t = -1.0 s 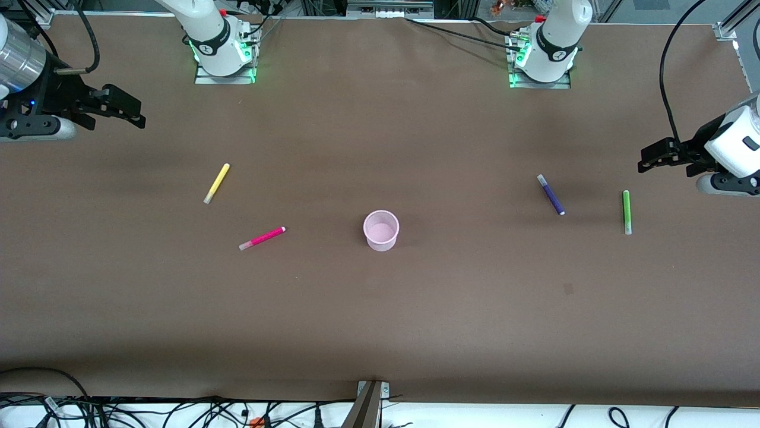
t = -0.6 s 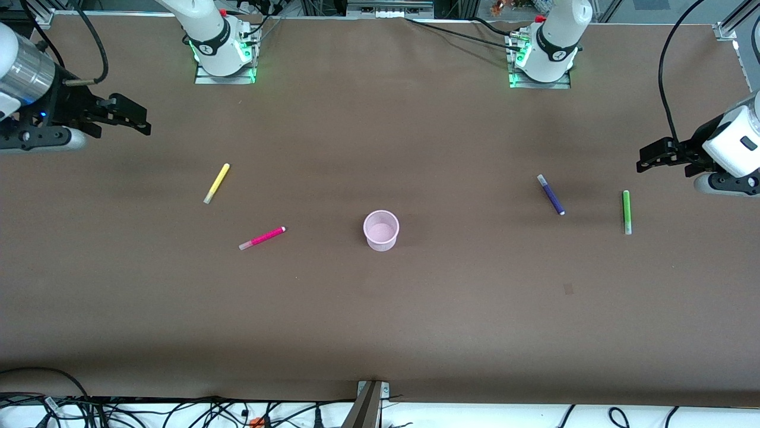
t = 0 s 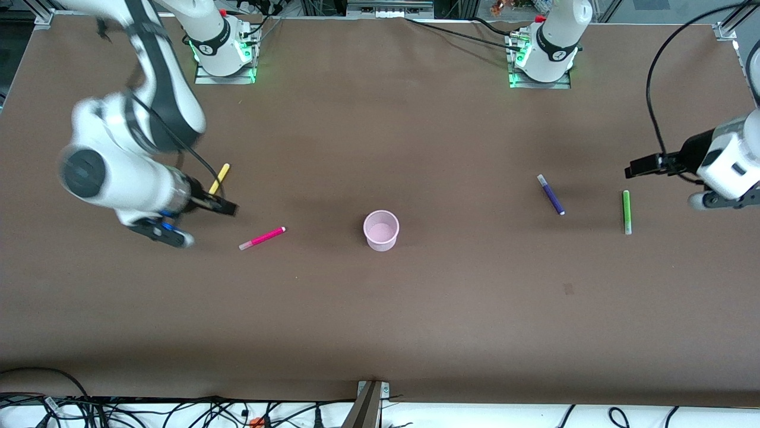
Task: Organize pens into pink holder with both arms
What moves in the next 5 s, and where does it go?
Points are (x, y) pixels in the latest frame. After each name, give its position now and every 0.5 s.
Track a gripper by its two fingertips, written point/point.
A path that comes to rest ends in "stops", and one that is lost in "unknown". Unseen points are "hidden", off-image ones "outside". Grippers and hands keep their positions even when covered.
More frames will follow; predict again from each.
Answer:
pink pen: (262, 239) (262, 239) (263, 239) (278, 239) (324, 217) (380, 216) (384, 223) stops
purple pen: (551, 195) (551, 195) (551, 195) (551, 195) (550, 196) (557, 198) (571, 208) (536, 220) (476, 232) (432, 241) (412, 241)
robot's left gripper: (627, 173)/(665, 171) (579, 206)/(609, 195) (549, 214)/(573, 198) (548, 206)/(563, 196) (550, 204)/(557, 200) (558, 208)/(563, 205) (582, 221)/(587, 217) (564, 234)/(568, 228) (485, 242)/(487, 236) (442, 248)/(443, 242) (411, 245)/(413, 239)
robot's right gripper: (200, 196)/(233, 208) (250, 224)/(272, 241) (261, 232)/(276, 246) (279, 232)/(282, 236) (324, 208)/(327, 213) (387, 208)/(389, 214) (395, 214)/(397, 223) (348, 222)/(363, 246) (240, 225)/(270, 235) (132, 175)/(171, 176) (113, 152)/(154, 153)

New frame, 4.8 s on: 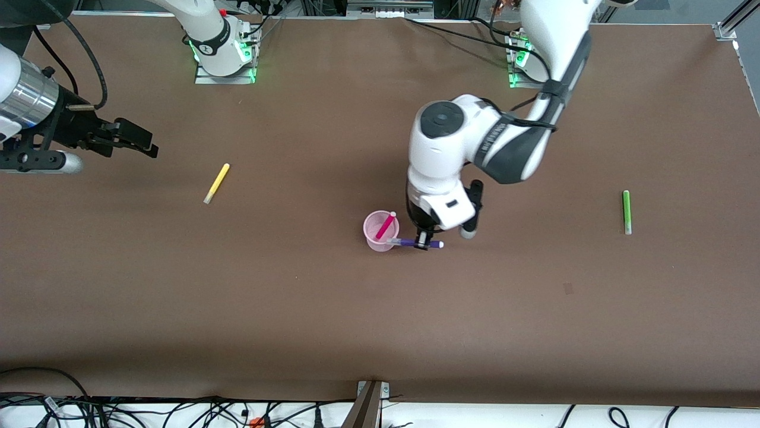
purple pen: (419, 244) (401, 238) (396, 234) (394, 230) (394, 229) (393, 228) (390, 231) (386, 234) stops
robot's left gripper: (421, 247)/(422, 241) (403, 241)/(405, 236) (401, 237)/(403, 232) (397, 232)/(400, 227) (395, 228)/(398, 224) (396, 230)/(399, 225) (392, 240)/(403, 222) (445, 266)/(454, 241) (540, 239)/(564, 205) (611, 202)/(653, 187) (623, 186)/(667, 184)
robot's right gripper: (113, 153)/(154, 153) (113, 151)/(154, 152) (112, 141)/(154, 144) (100, 144)/(144, 148) (101, 146)/(145, 150) (100, 149)/(144, 152) (101, 150)/(145, 153) (101, 151)/(145, 155) (99, 151)/(143, 155) (88, 153)/(132, 158) (94, 165)/(139, 169)

